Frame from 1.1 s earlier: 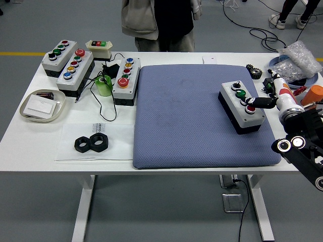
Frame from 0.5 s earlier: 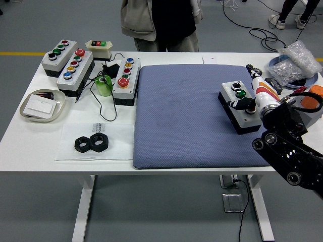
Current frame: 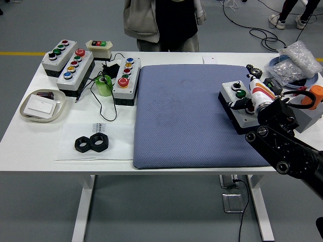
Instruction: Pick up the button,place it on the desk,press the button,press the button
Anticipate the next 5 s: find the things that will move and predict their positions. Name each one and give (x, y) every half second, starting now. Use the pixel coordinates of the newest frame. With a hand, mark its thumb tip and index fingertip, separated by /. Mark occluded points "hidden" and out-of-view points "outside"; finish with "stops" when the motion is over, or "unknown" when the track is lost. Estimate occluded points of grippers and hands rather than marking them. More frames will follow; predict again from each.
grey four-button control box: (242, 107) (242, 107) (242, 107) (241, 106) (218, 110) (195, 126) (197, 134) stops
five-fingered robot hand: (227, 104)/(247, 76) (229, 106)/(248, 82) (231, 108)/(248, 88) (231, 110)/(246, 88) (212, 116)/(217, 91) (194, 137)/(186, 108) (196, 143)/(183, 111) (204, 121)/(193, 80) (215, 116)/(207, 92) (222, 123)/(213, 117) (224, 129)/(214, 124)

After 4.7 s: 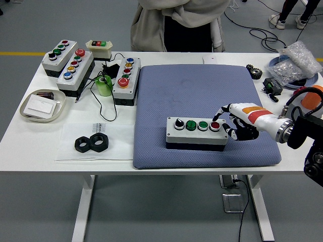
grey four-button control box: (197, 134) (196, 135) (196, 134) (196, 134) (196, 135) (197, 135) (197, 134) (197, 134) (196, 130) (233, 105) (242, 100)
five-fingered robot hand: (223, 125)/(213, 120) (224, 133)/(215, 126) (217, 129)/(207, 124) (211, 127)/(201, 122) (210, 130)/(201, 125) (211, 131)/(202, 125) (216, 107)/(205, 100) (251, 59)/(260, 32) (295, 46)/(306, 31) (309, 49)/(302, 55) (313, 50)/(301, 60)
human hand: outside outside outside outside outside outside outside (192, 79)/(199, 88) (202, 107)/(215, 124) (245, 91)/(244, 108) (266, 71)/(253, 89)

